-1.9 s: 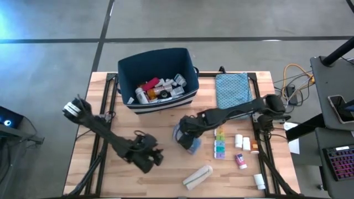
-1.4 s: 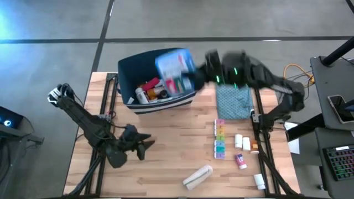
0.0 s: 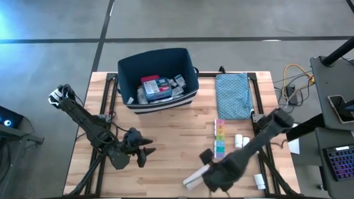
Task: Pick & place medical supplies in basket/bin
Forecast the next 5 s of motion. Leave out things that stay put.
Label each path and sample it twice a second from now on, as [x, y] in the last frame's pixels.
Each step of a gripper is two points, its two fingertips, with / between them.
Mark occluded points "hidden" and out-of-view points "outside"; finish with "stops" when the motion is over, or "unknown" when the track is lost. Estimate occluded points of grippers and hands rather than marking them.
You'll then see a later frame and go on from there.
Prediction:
white bandage roll: [198, 177] [196, 176] [169, 118] [161, 86] [167, 92] stops
rainbow pill organizer: [220, 139] [220, 139] [220, 139] [220, 139] [220, 139] [220, 139] [220, 139] [220, 139] [221, 139] [199, 123] [177, 99]
robot's left gripper: [153, 142]/[156, 148] [150, 144]/[153, 150] [140, 134]/[143, 141] [139, 127]/[142, 134] [140, 128]/[143, 134] [141, 128]/[144, 134] [141, 130]/[143, 136] [139, 129]/[142, 136] [139, 129]/[142, 135] [139, 129]/[142, 135] [141, 126]/[144, 132]
robot's right gripper: [214, 178]/[206, 166] [200, 180]/[195, 167] [169, 120]/[170, 117] [161, 78]/[165, 74] [195, 96]/[201, 86] [213, 141]/[225, 136] [214, 137]/[225, 137] [214, 134]/[226, 133] [215, 133]/[226, 132] [193, 129]/[201, 126] [171, 59]/[179, 57]

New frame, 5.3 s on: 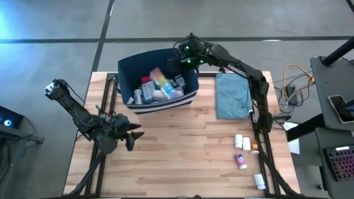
wide white pill bottle: [259, 181] [259, 181] [259, 181] [259, 181] [259, 181] [260, 182] [260, 183] [260, 183] [259, 184] [259, 184] [252, 179]
robot's right gripper: [168, 70]/[177, 69] [196, 101]/[205, 92] [231, 153]/[242, 143] [257, 185]/[267, 176] [255, 182]/[269, 180] [259, 186]/[272, 182] [260, 185]/[273, 181] [242, 186]/[255, 182] [253, 197]/[264, 191] [253, 198]/[264, 191] [241, 182]/[254, 179]

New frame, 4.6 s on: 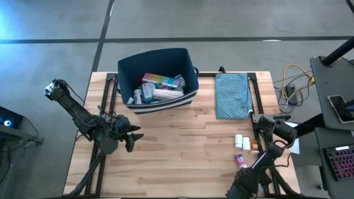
wide white pill bottle: [259, 184] [250, 177] [241, 171] hidden hidden hidden hidden [179, 130] [167, 79] [178, 87] [178, 90]
pink-labelled bottle: [241, 161] [239, 158] [237, 155] stops
robot's right gripper: [253, 198]/[264, 191] [241, 181]/[254, 178] [245, 184]/[247, 170] [242, 182]/[242, 168] [242, 180]/[242, 166] [241, 180]/[242, 167] [241, 180]/[241, 173] [194, 153]/[195, 147] [158, 87]/[162, 84] [169, 91]/[176, 83] [200, 126]/[209, 116]

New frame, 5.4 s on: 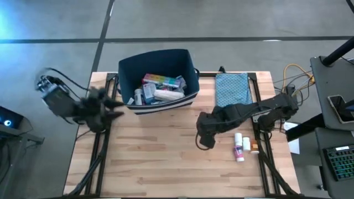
pink-labelled bottle: [239, 154] [239, 154] [239, 154] [239, 154] [239, 154] [239, 154] [239, 154] [239, 154] [239, 154] [239, 154] [229, 150]
robot's left gripper: [128, 107]/[128, 114] [140, 119]/[136, 129] [141, 118]/[138, 126] [117, 124]/[110, 133] [135, 137]/[128, 143] [135, 145]/[130, 150] [136, 134]/[131, 140] [136, 130]/[131, 136] [133, 137]/[127, 143] stops
robot's right gripper: [204, 136]/[210, 123] [199, 136]/[204, 124] [200, 136]/[205, 124] [201, 137]/[208, 126] [202, 137]/[208, 126] [201, 136]/[208, 124] [200, 135]/[206, 123] [210, 138]/[221, 133] [224, 146]/[236, 143] [233, 155]/[245, 155] [233, 155]/[243, 154]

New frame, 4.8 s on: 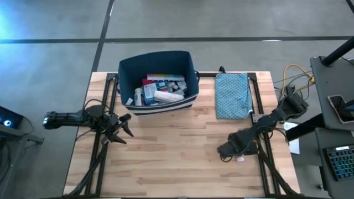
blue first aid box: [156, 93] [156, 93] [156, 93] [156, 93] [160, 94] [164, 96] stops
white bandage roll: [169, 98] [169, 98] [169, 98] [169, 98] [172, 100] [176, 103] stops
rainbow pill organizer: [165, 78] [165, 78] [165, 78] [166, 78] [171, 80] [178, 83] stops
wide white pill bottle: [179, 92] [179, 92] [179, 92] [179, 92] hidden [186, 98] [186, 98] [186, 98] [186, 98] [186, 98] hidden
pink-labelled bottle: [239, 154] [213, 144] [188, 112] [173, 73] hidden [192, 99] stops
navy striped fabric basket: [159, 83] [159, 83] [159, 83] [159, 83] [163, 85] [168, 86] stops
robot's right gripper: [232, 156]/[244, 155] [230, 156]/[236, 155] [178, 104]/[181, 103] [169, 82]/[179, 77] [195, 104]/[208, 99] [214, 129]/[227, 127] [228, 144]/[240, 143] [236, 140]/[247, 139] [234, 140]/[244, 138] [231, 140]/[236, 138] [193, 117]/[197, 115]

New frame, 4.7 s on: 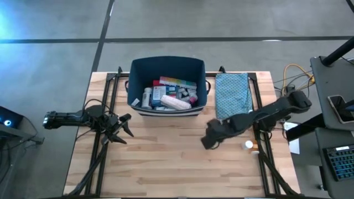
small white pill bottle: hidden [186, 86] [185, 91] [188, 93] [188, 93] [188, 93] [188, 93] [188, 93] [188, 93] hidden hidden
small white pill bottle: [247, 145] [247, 145] [247, 145] [247, 145] [247, 145] [247, 147] [248, 148] [242, 148] hidden [179, 89] [181, 94]
robot's right gripper: [209, 142]/[213, 140] [182, 92]/[188, 90] [189, 94]/[198, 86] [209, 138]/[219, 128] [240, 152]/[243, 139] [245, 155]/[248, 142] [249, 154]/[251, 142] [248, 152]/[249, 147] [199, 143]/[201, 138] [187, 90]/[194, 86] [197, 116]/[206, 108]

